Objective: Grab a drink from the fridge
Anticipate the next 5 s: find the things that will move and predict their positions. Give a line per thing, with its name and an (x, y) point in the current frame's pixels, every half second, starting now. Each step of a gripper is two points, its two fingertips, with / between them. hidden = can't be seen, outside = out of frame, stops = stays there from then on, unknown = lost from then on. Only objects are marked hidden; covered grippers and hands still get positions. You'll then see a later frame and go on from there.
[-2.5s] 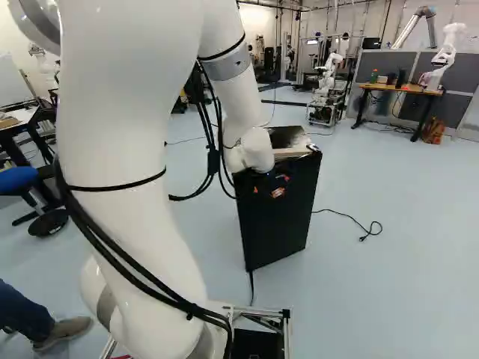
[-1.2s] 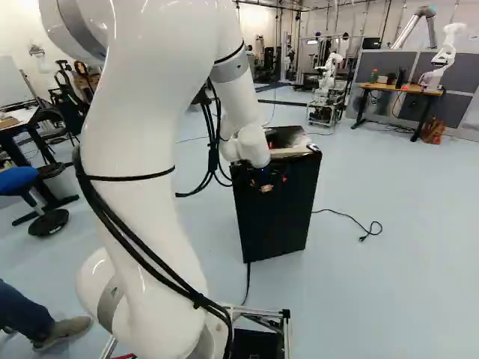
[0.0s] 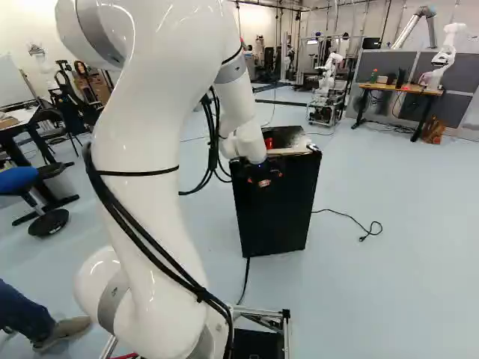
robot gripper: (253, 179)/(281, 174) (252, 177)/(280, 172) (251, 175)/(278, 170) (250, 174)/(277, 169) (249, 175)/(276, 169) (248, 175)/(275, 170) (248, 175)/(275, 169) stops

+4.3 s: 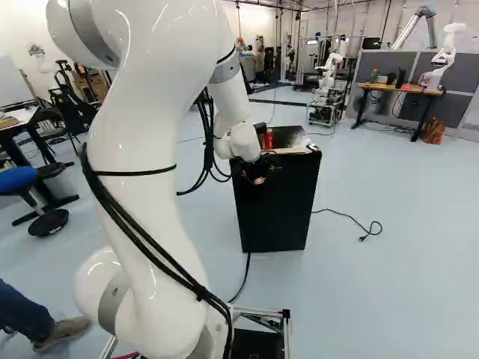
robot gripper: (249, 171)/(275, 165) (249, 171)/(275, 165) (248, 172)/(275, 167) (247, 170)/(274, 165) (246, 163)/(274, 159) (246, 153)/(275, 151) (249, 147)/(278, 147) (253, 143)/(281, 144) (255, 140)/(284, 141) (257, 138)/(285, 138) (259, 136)/(285, 137)

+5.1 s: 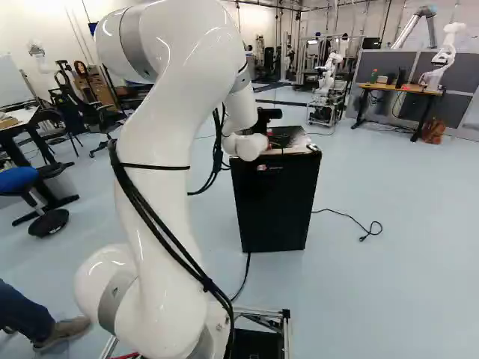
red soda can: (267, 139) (269, 139) (270, 138) (270, 131) (270, 127) (267, 128) (259, 132) (247, 139) (235, 153) (226, 166) (222, 174)
robot gripper: (259, 136)/(284, 137) (264, 137)/(278, 137) (265, 136)/(277, 137) (265, 129)/(278, 129) (265, 125)/(278, 126) (261, 126)/(274, 126) (254, 130)/(267, 131) (241, 137)/(255, 138) (229, 150)/(244, 151) (220, 163)/(235, 164) (215, 171)/(232, 172)

